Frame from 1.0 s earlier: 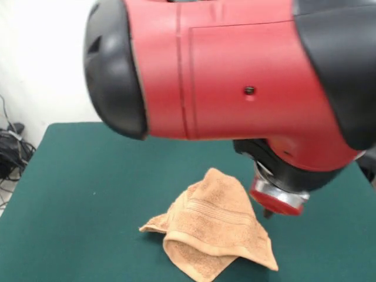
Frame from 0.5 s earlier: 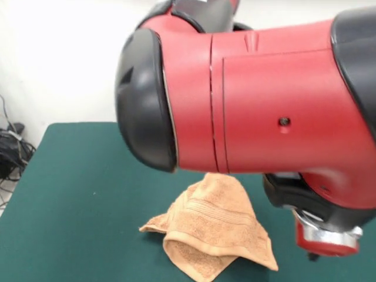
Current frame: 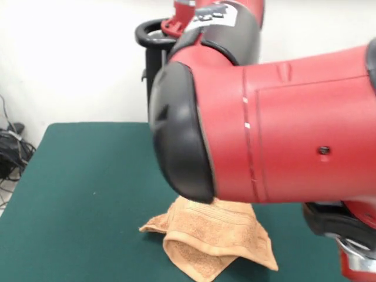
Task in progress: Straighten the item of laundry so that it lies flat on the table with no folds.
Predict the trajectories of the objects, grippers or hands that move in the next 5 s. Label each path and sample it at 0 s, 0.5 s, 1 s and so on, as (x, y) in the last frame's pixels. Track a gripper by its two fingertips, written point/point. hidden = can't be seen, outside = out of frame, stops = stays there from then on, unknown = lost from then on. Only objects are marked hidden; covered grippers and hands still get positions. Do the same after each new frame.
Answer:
gripper: (365, 239)/(369, 275) outside outside outside outside/(361, 202) outside/(361, 192) outside/(363, 211) (357, 194)/(341, 219) (334, 163)/(307, 177) (325, 146)/(294, 144) (317, 179)/(289, 175)

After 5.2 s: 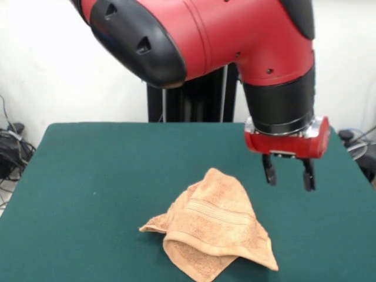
gripper: (311, 185)/(282, 182) (277, 188)/(249, 186) (247, 189)/(219, 189) (219, 193)/(192, 195) (199, 197)/(174, 198) (207, 204)/(182, 205) (215, 215)/(190, 216) (205, 215)/(182, 216) (200, 215)/(177, 216) (207, 219)/(184, 220) (218, 224)/(196, 225)

